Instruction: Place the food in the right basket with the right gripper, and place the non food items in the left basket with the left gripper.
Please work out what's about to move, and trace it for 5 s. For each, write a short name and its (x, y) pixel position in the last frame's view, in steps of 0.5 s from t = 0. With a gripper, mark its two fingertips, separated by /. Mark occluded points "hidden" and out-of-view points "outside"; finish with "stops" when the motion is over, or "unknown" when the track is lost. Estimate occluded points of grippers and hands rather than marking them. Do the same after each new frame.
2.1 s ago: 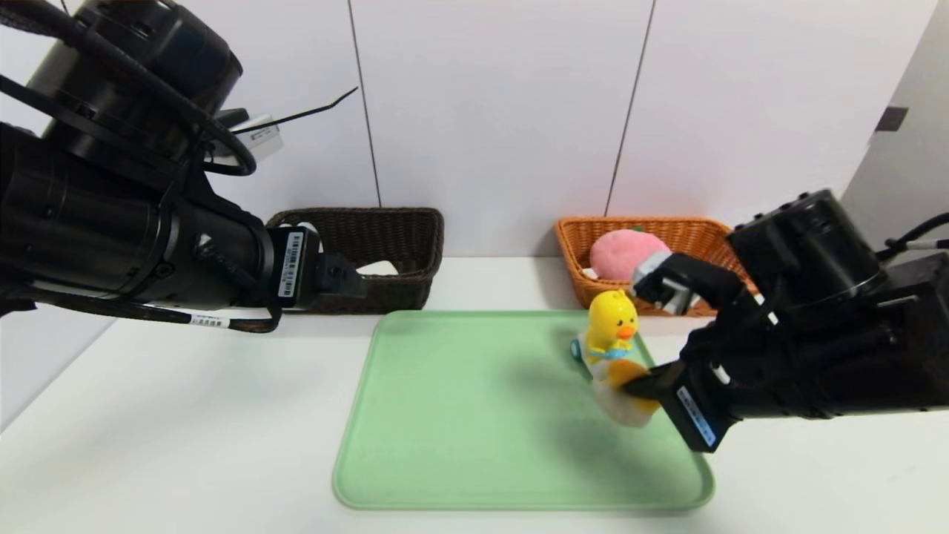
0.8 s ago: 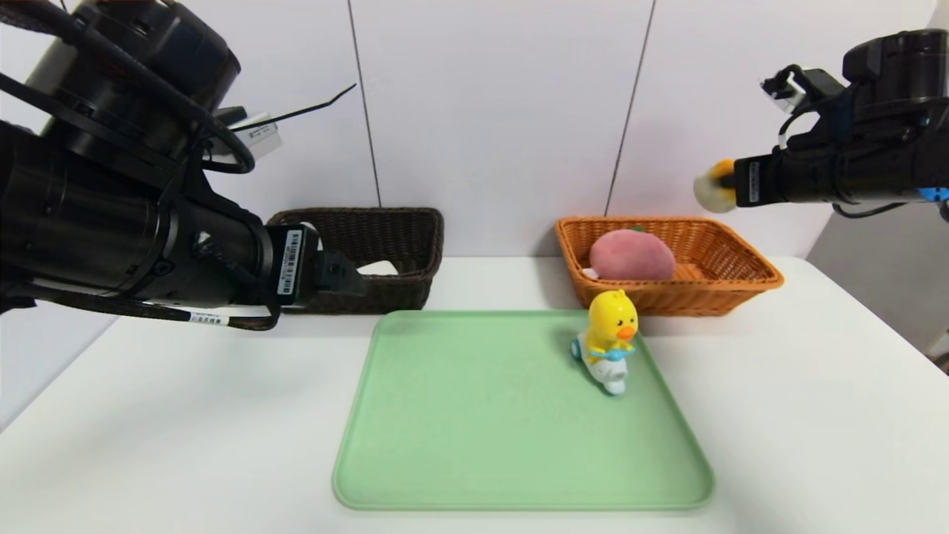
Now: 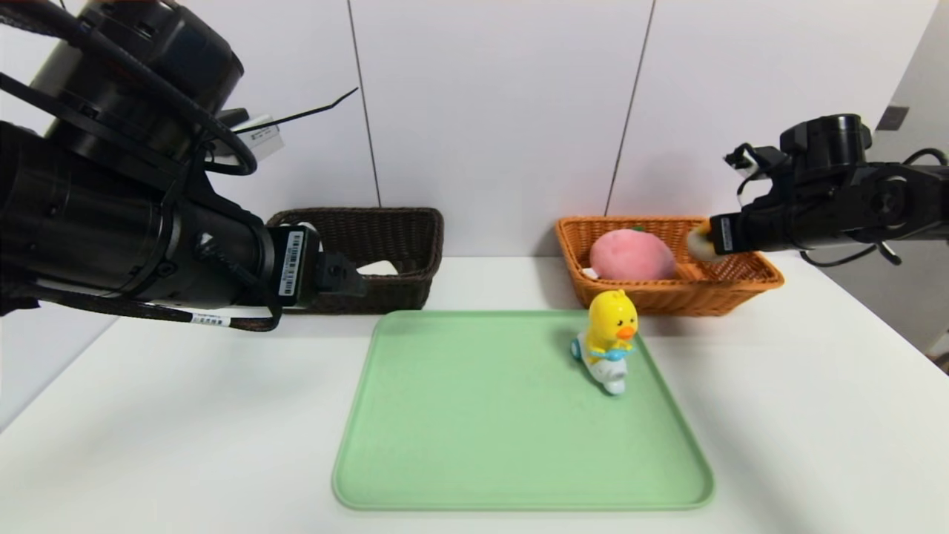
round yellow and white pastry: (706, 243) (706, 257) (707, 270) stops
robot's left gripper: (264, 286)/(359, 286) (264, 287)/(359, 286) (261, 285)/(356, 284) (283, 262)/(377, 262) (403, 257)/(482, 275) (488, 285)/(554, 329) (537, 296)/(590, 353) (567, 304)/(613, 362) (575, 313)/(617, 368) (583, 317)/(625, 371) (596, 307)/(638, 361)
robot's right gripper: (715, 238)/(717, 238) (697, 249)/(728, 245) (699, 233)/(749, 226) (731, 203)/(795, 200) (764, 185)/(839, 181) (779, 181)/(859, 176) (794, 185)/(877, 179) stops

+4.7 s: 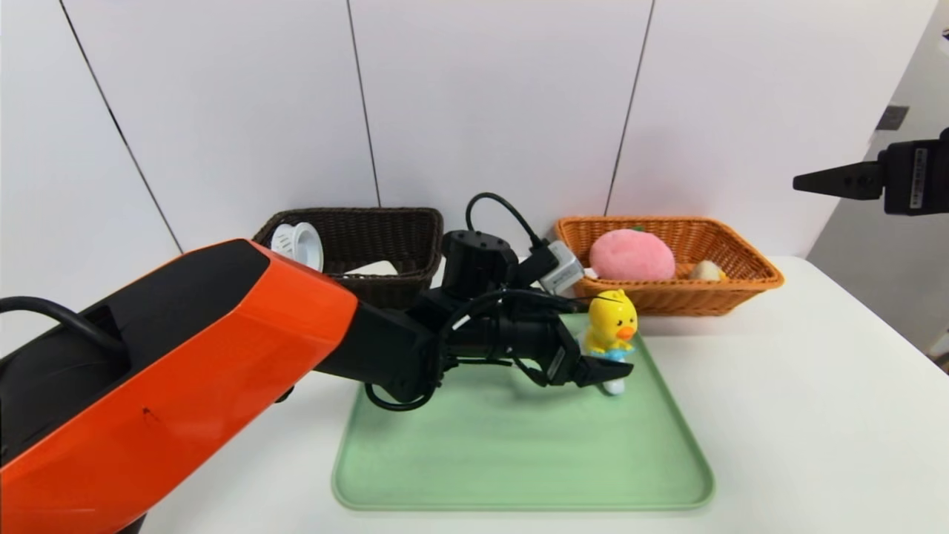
yellow toy duck on scooter: (607, 341) (607, 341) (607, 341) (607, 341) (610, 340) (617, 339) (624, 337) (626, 326) (602, 280) (517, 210) (429, 183)
robot's left gripper: (587, 311)/(629, 365) (600, 311)/(641, 365) (605, 308)/(646, 362) (610, 306)/(651, 359) (613, 308)/(654, 361) (620, 315)/(645, 348) (628, 325)/(636, 336) (628, 319)/(637, 329) (611, 273)/(621, 283) (520, 207)/(531, 214) (423, 175)/(432, 179)
robot's right gripper: (800, 187)/(885, 178) (798, 188)/(882, 179) (792, 189)/(875, 179) (787, 192)/(870, 181) (782, 194)/(864, 183) (780, 197)/(862, 186) stops

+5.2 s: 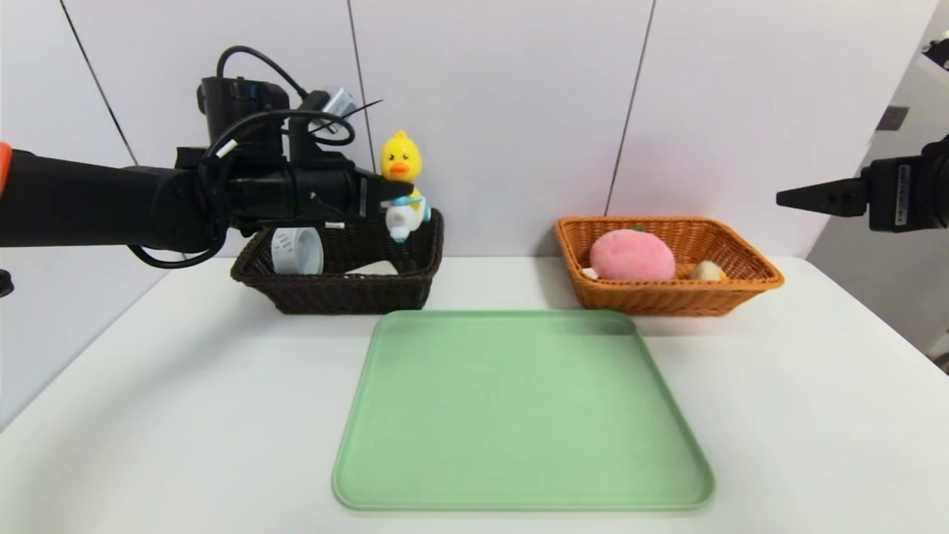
yellow toy duck on scooter: (403, 187) (397, 211) (395, 226) (406, 235) (411, 241) stops
robot's left gripper: (402, 182)/(411, 185) (388, 206)/(396, 209) (393, 223)/(401, 225) (395, 225)/(403, 227) (386, 222)/(412, 230) (370, 192)/(407, 200) (296, 178)/(350, 179) (138, 230)/(217, 235) outside/(86, 385) outside/(36, 507) outside
robot's right gripper: (784, 202)/(866, 191) (786, 201)/(868, 191) (786, 205)/(869, 194) (786, 206)/(869, 196) (785, 207)/(868, 196) (793, 205)/(877, 194) (839, 231)/(930, 218) (935, 289)/outside outside outside outside

